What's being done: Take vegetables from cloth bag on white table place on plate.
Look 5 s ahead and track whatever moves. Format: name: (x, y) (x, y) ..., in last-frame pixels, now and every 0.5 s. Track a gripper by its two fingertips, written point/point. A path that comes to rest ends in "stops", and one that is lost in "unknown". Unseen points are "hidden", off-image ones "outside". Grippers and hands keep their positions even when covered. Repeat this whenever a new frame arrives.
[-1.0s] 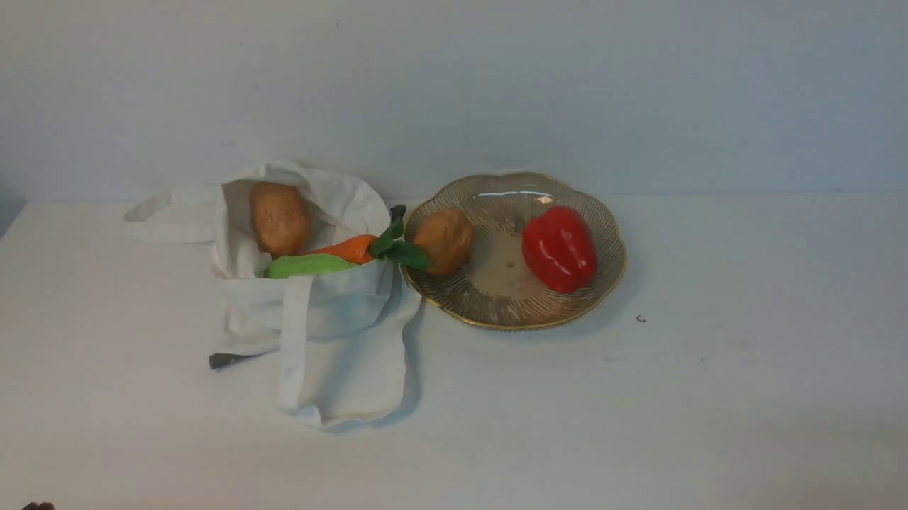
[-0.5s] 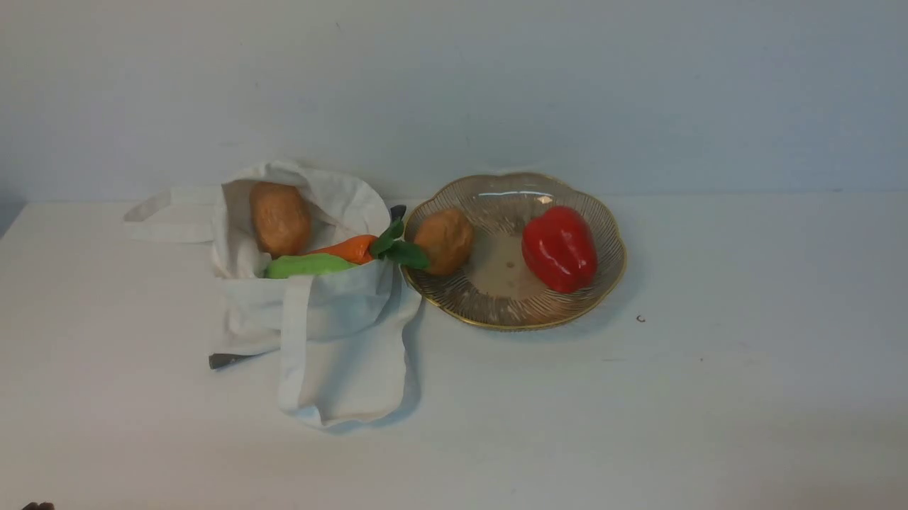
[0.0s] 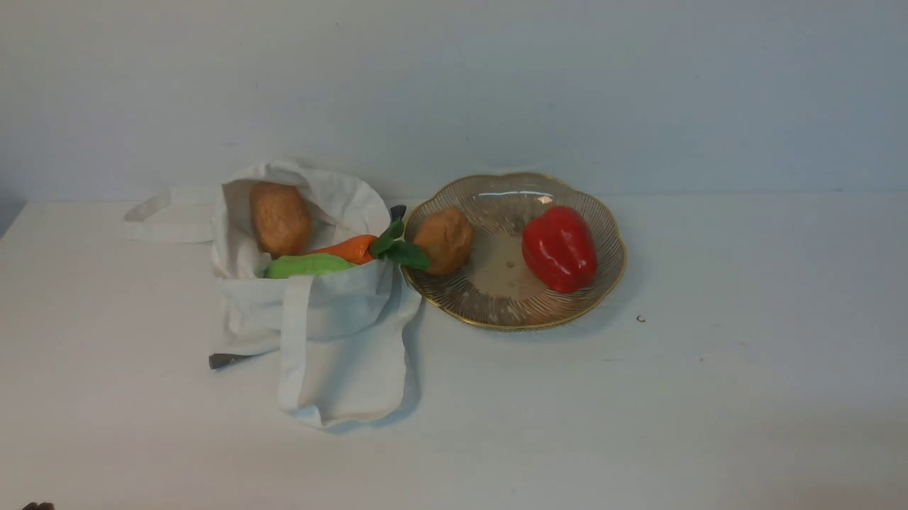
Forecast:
brown potato: (279, 218) (279, 218) (279, 218) (279, 218) (279, 218) (279, 218) (279, 218) (280, 220) (281, 218) (320, 209) (493, 252)
robot's left gripper: outside outside outside outside (160, 370)/(161, 370) (214, 216)/(267, 212) (249, 200)/(307, 201) (256, 210)/(310, 207) (269, 230)/(306, 227) (267, 200)/(309, 193) (489, 246)/(530, 258)

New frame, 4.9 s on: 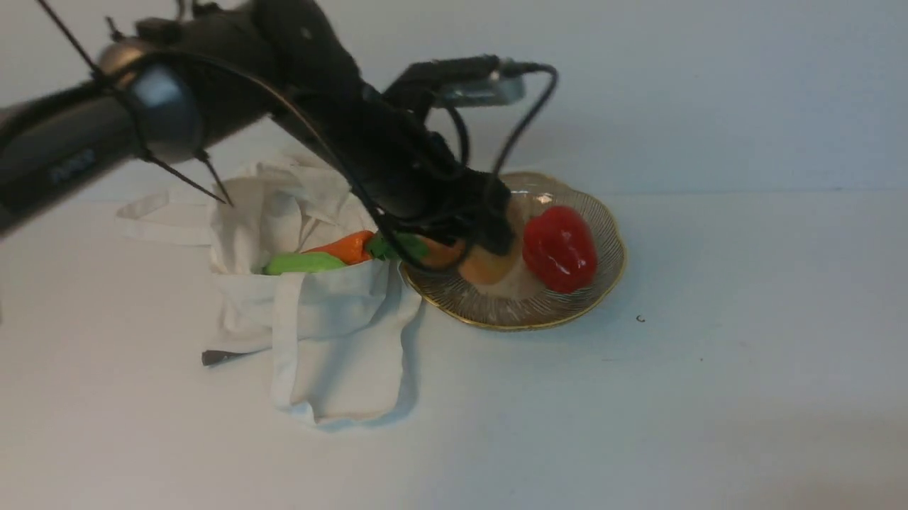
brown potato: (490, 249) (506, 261) (505, 281) (507, 273) stops
robot's left gripper: (458, 238)/(499, 243) (490, 241)/(535, 258) (485, 248)/(532, 266) (385, 114)/(385, 114) (290, 436)/(290, 436) outside outside outside outside outside outside

